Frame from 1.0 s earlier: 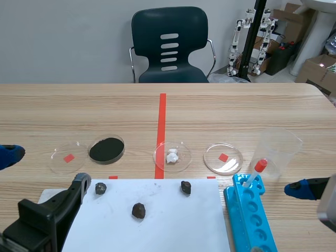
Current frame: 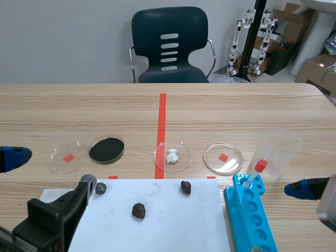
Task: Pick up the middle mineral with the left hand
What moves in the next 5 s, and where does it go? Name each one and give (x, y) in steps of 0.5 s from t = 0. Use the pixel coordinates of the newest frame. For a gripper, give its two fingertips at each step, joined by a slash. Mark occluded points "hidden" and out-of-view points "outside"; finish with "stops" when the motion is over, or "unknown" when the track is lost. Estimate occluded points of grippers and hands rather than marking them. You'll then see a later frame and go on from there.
robot's left gripper: (31, 157)/(85, 177) (80, 161)/(126, 175) (103, 178)/(150, 179) (115, 195)/(159, 194) (116, 199)/(158, 198) (113, 198)/(154, 199) (115, 205)/(152, 208) (116, 208)/(153, 212) (118, 209)/(154, 213) (123, 209)/(159, 213) (126, 210)/(156, 213)

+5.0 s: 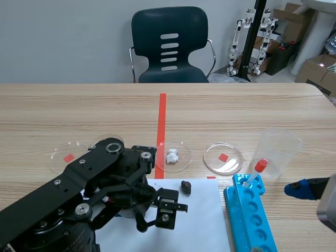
robot's left gripper: (126, 210)/(156, 213) (132, 208)/(152, 210) (136, 208)/(147, 209) (137, 208)/(147, 209) (127, 169)/(137, 170) (70, 137)/(81, 138) (4, 145)/(19, 148) outside/(5, 160) stops

